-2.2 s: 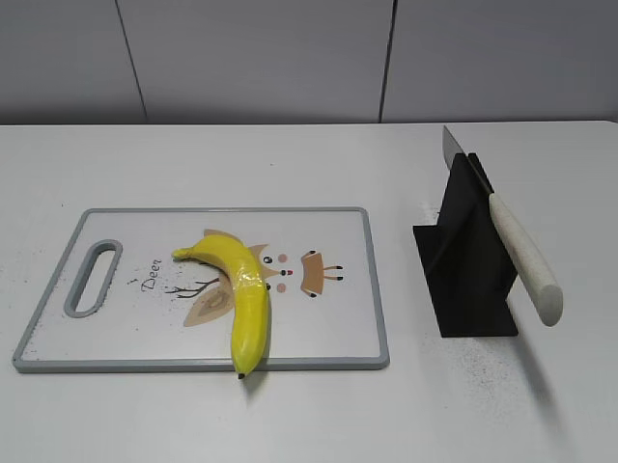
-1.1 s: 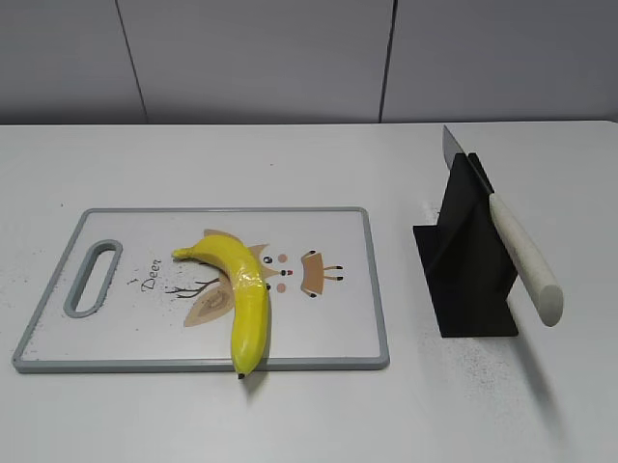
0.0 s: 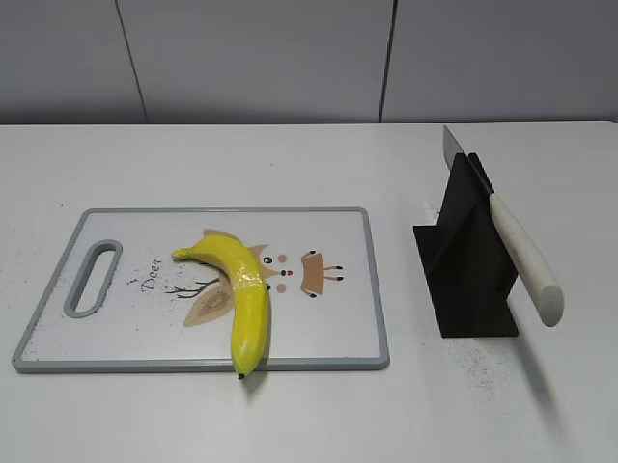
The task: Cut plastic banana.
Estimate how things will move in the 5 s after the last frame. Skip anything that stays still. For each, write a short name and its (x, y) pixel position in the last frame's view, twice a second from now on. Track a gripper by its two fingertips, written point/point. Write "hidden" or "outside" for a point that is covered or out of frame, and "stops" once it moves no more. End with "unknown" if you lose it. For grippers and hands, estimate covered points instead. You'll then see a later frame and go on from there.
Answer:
cleaver with white handle: (499, 215) (499, 215) (499, 215) (499, 215) (508, 202) (521, 181) (513, 147) (474, 91) (411, 80) (316, 136) (269, 182)
robot's left gripper: outside outside outside outside outside outside outside outside outside outside (85, 143)/(82, 201)
robot's right gripper: outside (567, 220)/outside (500, 285)/(570, 282) (503, 292)/(560, 292) (518, 291)/(539, 292) (550, 239)/(573, 240) (559, 163)/(581, 164) (565, 96)/(587, 96) (476, 92)/(486, 83) (425, 140)/(425, 128) (369, 171)/(367, 158)

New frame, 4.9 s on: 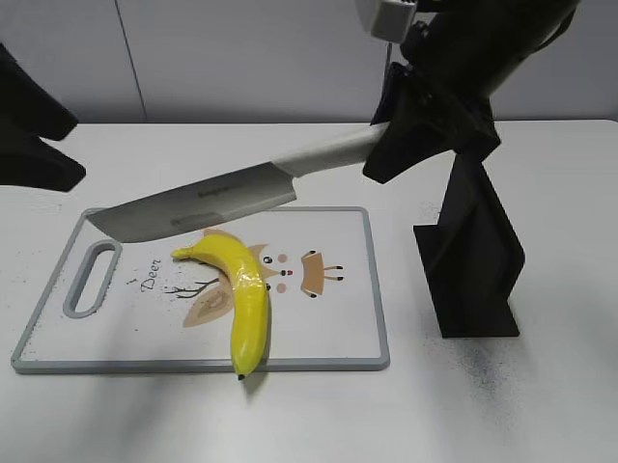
cleaver with white handle: (270, 183) (260, 174) (261, 171) (270, 191) (277, 222) (280, 250) (279, 240) (281, 188) (287, 175) (302, 142) (379, 70)
robot's left gripper: (74, 126)/(74, 187) (108, 188)/(101, 237) (111, 207)/(110, 210) (138, 209)/(138, 209) (159, 245)/(159, 246) (174, 284)/(174, 284) (168, 279)/(168, 279) (155, 227)/(155, 227) (160, 182)/(161, 235) (76, 125)/(109, 167) outside
robot's right gripper: (374, 172)/(372, 159) (356, 166)/(355, 153) (355, 165)/(354, 153) (391, 194)/(389, 182) (379, 229)/(378, 217) (377, 274)/(375, 263) (374, 255)/(373, 243) (388, 205)/(386, 192) (392, 207)/(389, 195) (416, 174)/(417, 162) (465, 135)/(476, 126)

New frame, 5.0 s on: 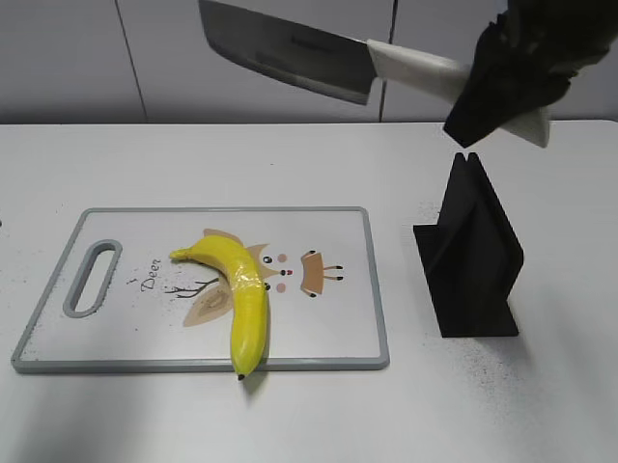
cleaver with white handle: (367, 68) (519, 102) (577, 166) (546, 203) (537, 200) (529, 202) (522, 216) (515, 230) (510, 241) stops
robot's right gripper: (460, 130)/(469, 120) (567, 189)/(587, 185) (611, 265)/outside (570, 285)/(592, 286) (548, 290)/(568, 290) (560, 259)/(582, 260) (554, 283)/(575, 284) (527, 305)/(550, 307) (489, 251)/(560, 254) (544, 156)/(613, 134) outside

